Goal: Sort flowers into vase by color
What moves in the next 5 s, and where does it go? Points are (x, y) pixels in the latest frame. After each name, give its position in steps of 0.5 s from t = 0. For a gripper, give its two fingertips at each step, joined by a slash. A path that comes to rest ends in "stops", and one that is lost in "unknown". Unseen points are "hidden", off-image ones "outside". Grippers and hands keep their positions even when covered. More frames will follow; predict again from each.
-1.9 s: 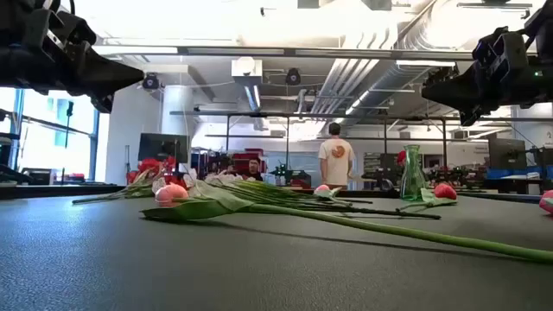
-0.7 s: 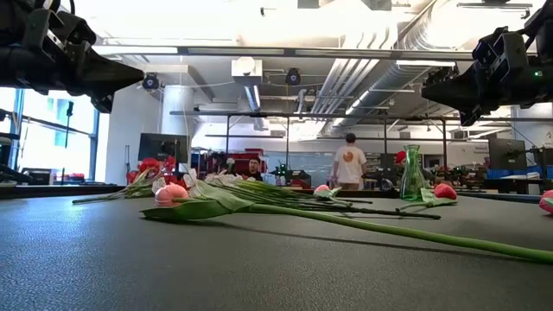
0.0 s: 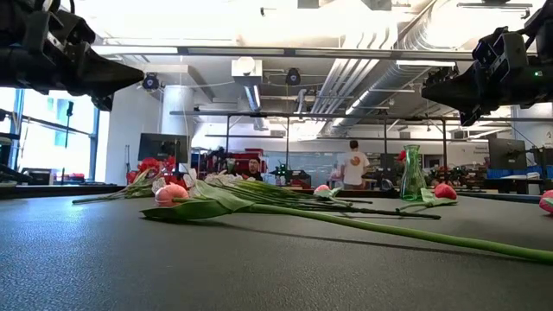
red tulip: (432, 198) (432, 198) (432, 198) (432, 198) (432, 198) (432, 198) (432, 198) (432, 198) (435, 198) (442, 187) (403, 134)
left gripper: (144, 74)/(143, 77) (147, 64)/(146, 67) (149, 60)/(148, 64) (140, 76)/(139, 79) (168, 67)/(165, 76) (193, 77)/(187, 88) (205, 110)/(198, 120) (205, 129)/(197, 137) stops
right gripper: (421, 92)/(422, 95) (419, 93)/(420, 97) (420, 98)/(421, 100) (415, 105)/(417, 109) (389, 101)/(394, 105) (384, 117)/(398, 125) (410, 161)/(436, 169) (422, 191)/(447, 193) (421, 203)/(438, 205) (421, 190)/(426, 190) (390, 126)/(395, 127)

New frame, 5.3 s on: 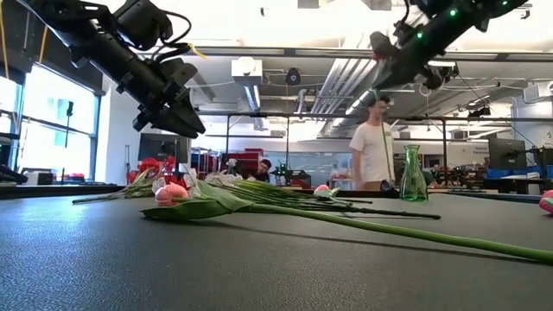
red tulip: (380, 102) (403, 66) (416, 62) (422, 58) (414, 84) (416, 98) (427, 102) stops
right gripper: (372, 87)/(376, 89) (397, 60)/(402, 60) (410, 59)/(415, 60) (417, 55)/(421, 56) (409, 81)/(414, 82) (402, 86)/(415, 94) (397, 35)/(412, 45) (348, 38)/(360, 50) (312, 91)/(322, 100) (281, 152)/(289, 156) (294, 186)/(301, 185)

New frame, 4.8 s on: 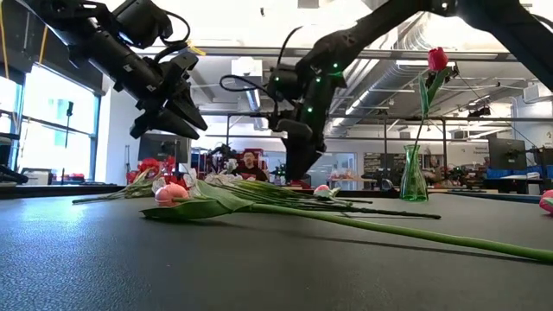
bunch of small white flowers: (272, 189) (274, 189) (274, 188) (274, 189) (272, 186) (268, 178) (272, 133) (295, 166) (303, 188) (300, 173) (310, 133)
light pink tulip: (327, 194) (328, 195) (331, 195) (331, 195) (330, 192) (327, 185) (324, 146) (347, 174) (362, 195) (362, 183) (361, 182)
right gripper: (288, 181)/(296, 181) (307, 197)/(313, 194) (309, 198)/(314, 196) (301, 193)/(309, 192) (295, 188)/(303, 187) (293, 182)/(298, 182) (291, 144)/(295, 143) (314, 174)/(319, 174) (308, 194)/(323, 193) (305, 179)/(314, 178) (315, 140)/(320, 140)

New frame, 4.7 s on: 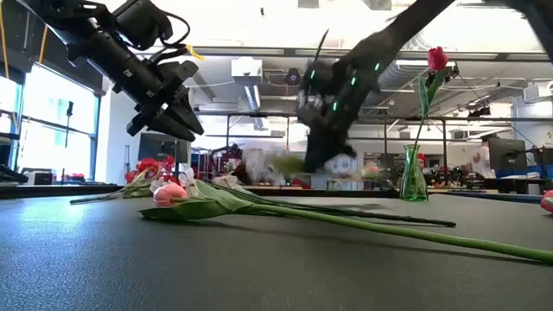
bunch of small white flowers: (298, 166) (315, 116) (333, 66) (355, 52) (376, 78) (386, 90) (386, 94) (384, 97) (382, 100) (384, 102) (386, 103)
light pink tulip: (361, 176) (361, 185) (361, 194) (363, 199) stops
left gripper: (204, 133)/(195, 140) (211, 124)/(203, 131) (217, 114)/(211, 123) (221, 109)/(215, 117) (220, 112)/(212, 120) stops
right gripper: (306, 171)/(311, 170) (320, 125)/(325, 125) (334, 79)/(339, 79) (356, 62)/(360, 63) (376, 81)/(380, 82) (384, 92)/(388, 93) (387, 77)/(394, 78) (389, 56)/(400, 58) (390, 34)/(405, 37) (378, 27)/(391, 30) (374, 48)/(387, 48)

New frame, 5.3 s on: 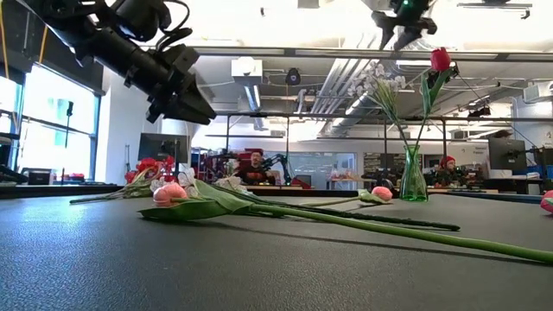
bunch of small white flowers: (386, 104) (386, 104) (386, 104) (387, 104) (388, 104) (388, 104) (388, 105) (388, 105) (388, 105) (394, 104) (402, 103)
right gripper: (380, 50)/(395, 50) (389, 73)/(405, 76) (390, 79)/(404, 82) (399, 72)/(404, 73) (412, 69)/(416, 69) (391, 59)/(396, 60) (369, 56)/(381, 58) (373, 68)/(389, 71) (379, 76)/(386, 77) (387, 70)/(392, 70) (396, 61)/(401, 61)

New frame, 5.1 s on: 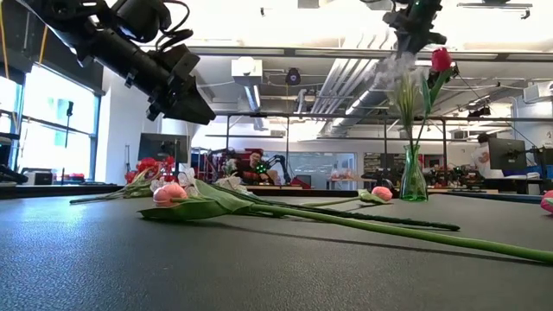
bunch of small white flowers: (404, 103) (397, 111) (396, 112) (396, 112) (396, 112) (396, 112) (396, 112) (396, 112) (391, 113) stops
deep pink tulip: (549, 203) (549, 203) (549, 203) (549, 203) (549, 203) (549, 203) (549, 203) (549, 203) (541, 205) (482, 155) (410, 92)
left gripper: (216, 117)/(208, 124) (217, 115)/(210, 121) (218, 113)/(211, 120) (219, 109)/(214, 117) (216, 112)/(212, 120) (210, 117)/(205, 127) (203, 106)/(200, 120) (188, 100)/(185, 117) (192, 101)/(186, 117) (210, 91)/(205, 105) (232, 78)/(226, 89)
right gripper: (397, 59)/(403, 59) outside outside outside outside (435, 99)/(481, 101) (522, 160)/(538, 160) (538, 212)/(551, 210) (537, 224)/(547, 222) (483, 166)/(491, 165) (416, 92)/(423, 92)

